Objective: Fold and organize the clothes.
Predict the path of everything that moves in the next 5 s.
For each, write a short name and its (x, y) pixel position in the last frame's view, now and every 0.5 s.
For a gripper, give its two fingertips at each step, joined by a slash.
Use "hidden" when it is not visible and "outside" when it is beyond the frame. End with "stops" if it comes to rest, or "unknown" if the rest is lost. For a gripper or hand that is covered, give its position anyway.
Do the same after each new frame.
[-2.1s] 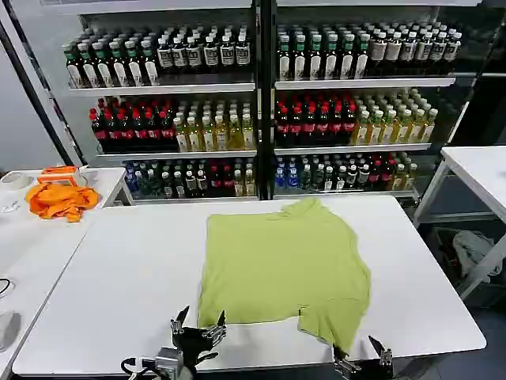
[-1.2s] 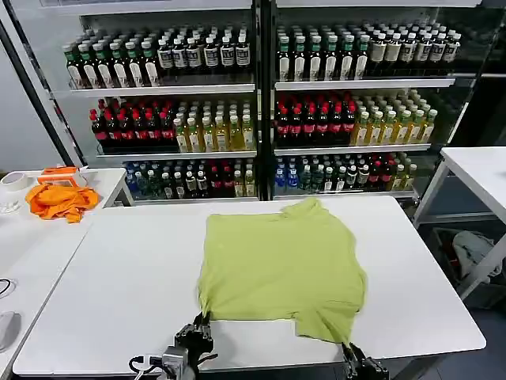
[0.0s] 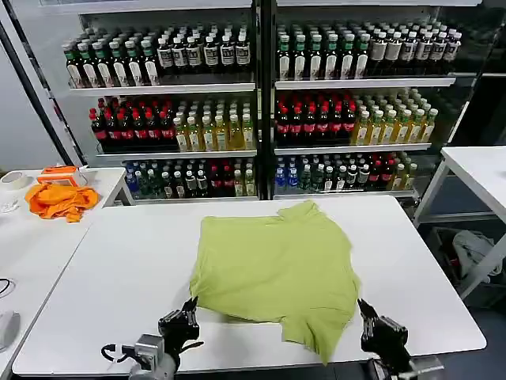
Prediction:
light green t-shirt: (277, 268) (278, 268) (278, 268) (278, 268) (278, 268) (279, 268) (279, 267) (278, 260) (278, 252) (277, 249) (277, 248)
robot's left gripper: (196, 295)/(197, 295) (200, 291)/(201, 292) (202, 291)/(203, 291) (204, 290)/(205, 290) (206, 290)/(208, 290) (207, 291)/(209, 291) (208, 291)/(209, 291) (203, 284)/(205, 284) (202, 276)/(203, 277) (203, 262)/(204, 262) (193, 253)/(219, 259)
robot's right gripper: (351, 294)/(367, 290) (330, 329)/(360, 322) (337, 344)/(337, 343) (315, 347)/(344, 341) (313, 344)/(343, 338) (326, 346)/(326, 346) (323, 345)/(323, 345) (333, 321)/(333, 321) (344, 278)/(344, 278) (342, 254)/(342, 254) (325, 260)/(349, 251)

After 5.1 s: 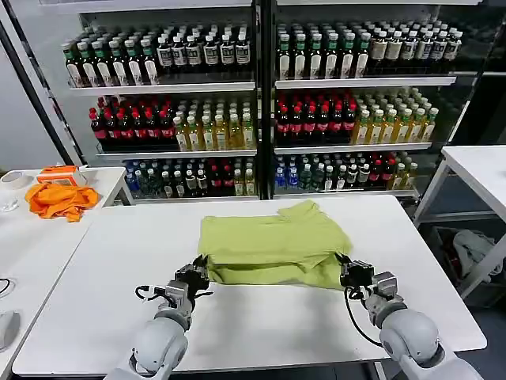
light green t-shirt: (277, 248) (277, 249) (278, 252) (278, 256) (280, 264) (282, 285) (282, 293) stops
robot's left gripper: (193, 253)/(218, 259) (189, 262)/(215, 266) (202, 269)/(203, 269) (202, 274)/(203, 274) (203, 290)/(204, 290) (186, 320)/(216, 326) (166, 309)/(197, 314) (163, 273)/(190, 277) (174, 257)/(199, 259) (195, 260)/(196, 260) (199, 261)/(200, 261)
robot's right gripper: (325, 260)/(349, 251) (330, 266)/(356, 258) (351, 279)/(351, 279) (351, 288)/(351, 288) (362, 296)/(362, 296) (356, 321)/(384, 310) (357, 286)/(386, 276) (325, 249)/(349, 245) (296, 236)/(317, 233) (300, 236)/(300, 236) (300, 235)/(300, 235)

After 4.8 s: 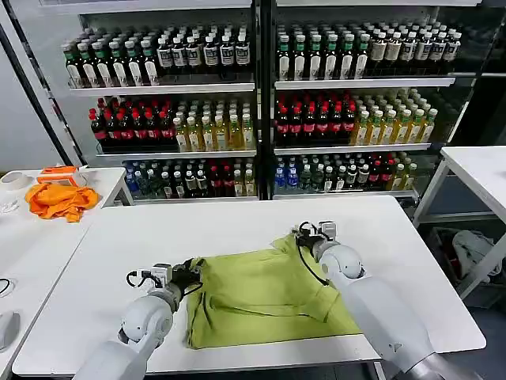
light green t-shirt: (282, 294) (282, 292) (282, 290) (282, 298) (282, 303) (282, 305) (282, 304) (282, 303) (258, 300) (217, 295) (225, 296)
robot's left gripper: (199, 261)/(199, 261) (196, 254)/(197, 254) (195, 251)/(195, 251) (199, 269)/(199, 269) (186, 274)/(212, 281) (187, 288)/(215, 290) (199, 299)/(199, 299) (200, 300)/(201, 300) (173, 290)/(174, 290) (121, 261)/(122, 261) (196, 260)/(197, 260)
robot's right gripper: (300, 237)/(300, 237) (304, 227)/(304, 227) (321, 223)/(321, 223) (336, 254)/(336, 254) (330, 278)/(356, 272) (337, 286)/(364, 281) (341, 293)/(369, 289) (343, 294)/(371, 291) (347, 291)/(375, 287) (346, 291)/(375, 288) (350, 295)/(378, 292)

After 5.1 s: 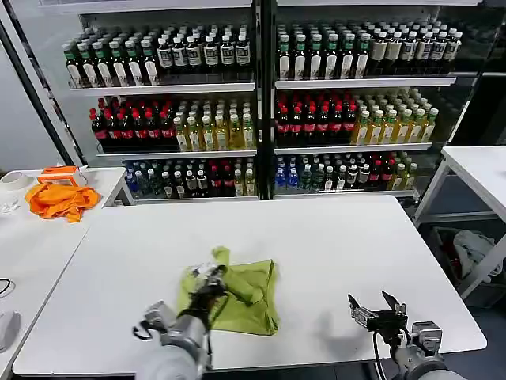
light green t-shirt: (229, 297) (234, 297) (235, 297) (235, 297) (235, 297) (215, 293) (190, 288) (164, 283) (136, 267) (186, 263) (251, 262)
robot's left gripper: (212, 262)/(212, 262) (252, 278)/(274, 269) (233, 277)/(256, 270) (184, 278)/(209, 271) (191, 289)/(213, 282) (208, 282)/(208, 281) (206, 277)/(206, 276) (150, 263)/(150, 263) (115, 234)/(115, 234) (219, 248)/(220, 248) (267, 230)/(293, 239)
robot's right gripper: (351, 295)/(379, 292) (351, 296)/(380, 294) (351, 295)/(379, 292) (351, 293)/(380, 290) (353, 292)/(381, 289) (353, 293)/(381, 290) (353, 293)/(382, 290) (354, 289)/(383, 286) (354, 290)/(383, 287) (358, 291)/(387, 289) (359, 288)/(388, 284)

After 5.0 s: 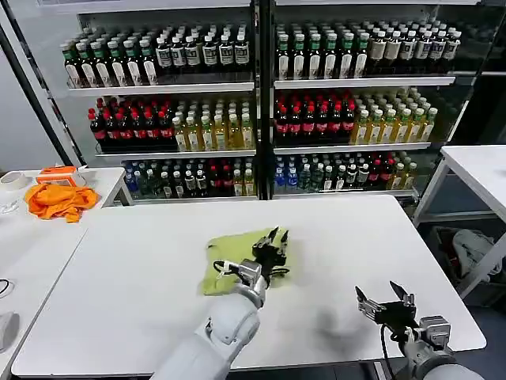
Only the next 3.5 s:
light green t-shirt: (251, 262) (253, 264) (253, 264) (253, 264) (253, 264) (265, 261) (276, 259) (288, 256)
robot's left gripper: (267, 230)/(293, 239) (235, 216)/(262, 219) (141, 232)/(171, 229) (108, 246)/(140, 240) (102, 251)/(135, 245) (102, 254)/(136, 247) (109, 256)/(141, 249) (116, 256)/(149, 250)
robot's right gripper: (359, 288)/(388, 284) (351, 271)/(380, 266) (312, 257)/(337, 255) (278, 254)/(301, 253) (272, 255)/(294, 254) (284, 257)/(284, 257) (294, 256)/(294, 256) (310, 246)/(333, 247)

